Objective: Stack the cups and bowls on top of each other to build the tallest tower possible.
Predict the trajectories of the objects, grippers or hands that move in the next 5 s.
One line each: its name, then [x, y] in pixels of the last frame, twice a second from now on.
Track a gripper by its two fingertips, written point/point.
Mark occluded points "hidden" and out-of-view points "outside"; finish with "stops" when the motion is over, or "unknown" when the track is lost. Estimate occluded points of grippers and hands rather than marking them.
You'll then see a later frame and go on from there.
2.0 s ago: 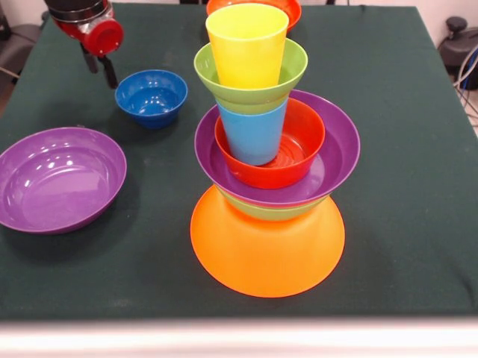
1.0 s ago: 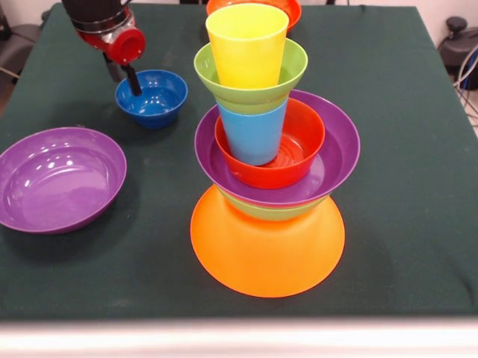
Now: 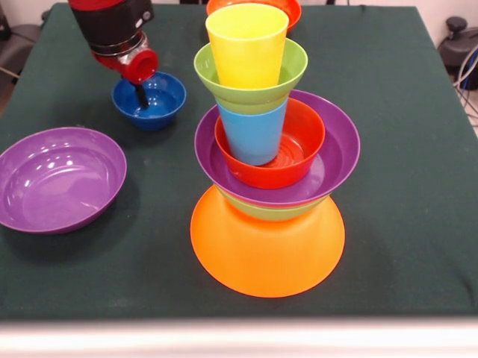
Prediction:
dark blue bowl: [149, 101] [150, 101] [147, 98] [141, 81] [146, 50] [141, 24] [114, 10] [92, 2] [84, 0] [85, 0] [111, 10]
robot gripper: [138, 102]/[146, 108] [137, 104]/[143, 109] [131, 101]/[136, 106] [126, 83]/[131, 88] [133, 53]/[138, 57] [126, 26]/[131, 31] [99, 9]/[104, 14] outside outside outside [98, 8]/[104, 13]

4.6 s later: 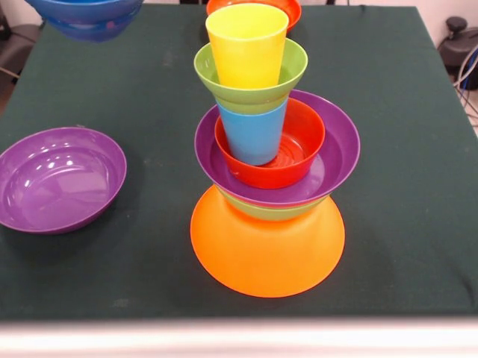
dark blue bowl: [86, 0] [117, 12] [202, 11] [247, 2] [252, 0] [251, 0] [254, 2] [261, 9] [265, 10] [256, 3] [237, 1]
robot gripper: outside [98, 8]/[104, 13] [174, 1]/[180, 5] outside outside outside outside outside outside outside outside

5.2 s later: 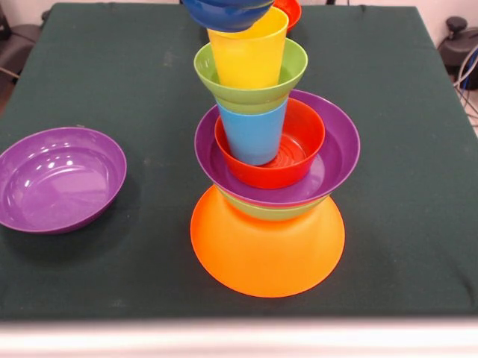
dark blue bowl: [228, 0] [232, 0] [247, 3] [251, 5] [254, 5] [253, 5] [256, 3] [260, 1] [255, 21] [220, 95] [196, 76]
small green bowl: [251, 75] [251, 74] [250, 73] [249, 73] [250, 74] [250, 74] [251, 74] [251, 75] [251, 70] [262, 74] [264, 93]
light blue cup: [252, 125] [252, 125] [252, 124] [251, 123] [252, 124] [252, 124] [252, 124] [252, 124] [255, 125] [269, 129] [271, 128]

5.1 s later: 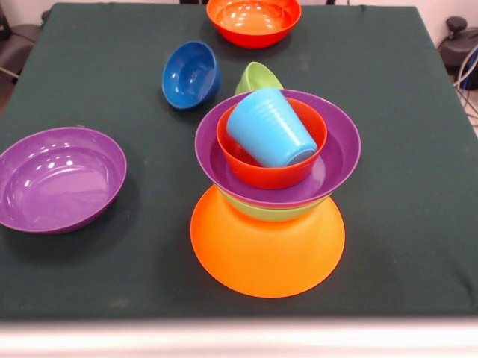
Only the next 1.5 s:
dark blue bowl: [191, 75] [201, 66] [208, 69] [208, 69]

